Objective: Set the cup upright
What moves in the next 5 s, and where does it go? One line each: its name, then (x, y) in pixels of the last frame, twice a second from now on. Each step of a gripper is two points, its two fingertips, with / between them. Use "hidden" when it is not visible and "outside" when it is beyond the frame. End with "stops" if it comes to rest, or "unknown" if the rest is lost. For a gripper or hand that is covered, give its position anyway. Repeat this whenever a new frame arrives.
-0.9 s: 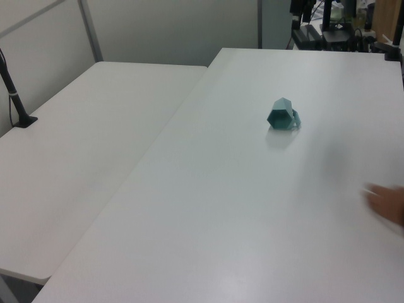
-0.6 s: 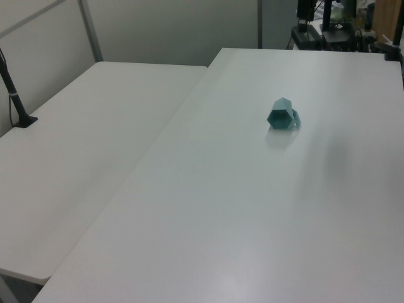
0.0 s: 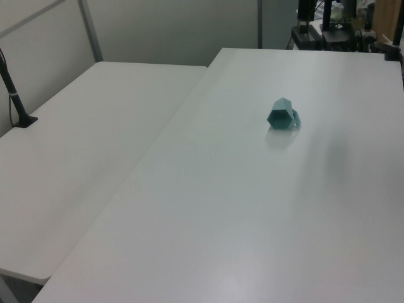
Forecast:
gripper: (309, 21)/(303, 32) (299, 37)/(290, 56) (283, 65)/(280, 90) (276, 94)/(274, 120) (278, 97)/(273, 124) (278, 99)/(274, 126) (279, 96)/(275, 122) (280, 103)/(279, 115) (280, 104)/(279, 107) (280, 103)/(280, 107) (282, 100)/(281, 101)

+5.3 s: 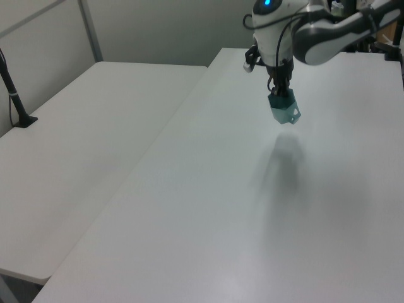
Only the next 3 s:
teal faceted cup: (283, 107) (278, 111) (281, 118) (281, 127) (280, 130) stops
gripper: (285, 94)/(284, 95) (282, 97)/(282, 98) (285, 108)/(284, 109) (285, 116)/(284, 116) (285, 119)/(283, 120) (288, 111)/(277, 120) (285, 60)/(271, 67)

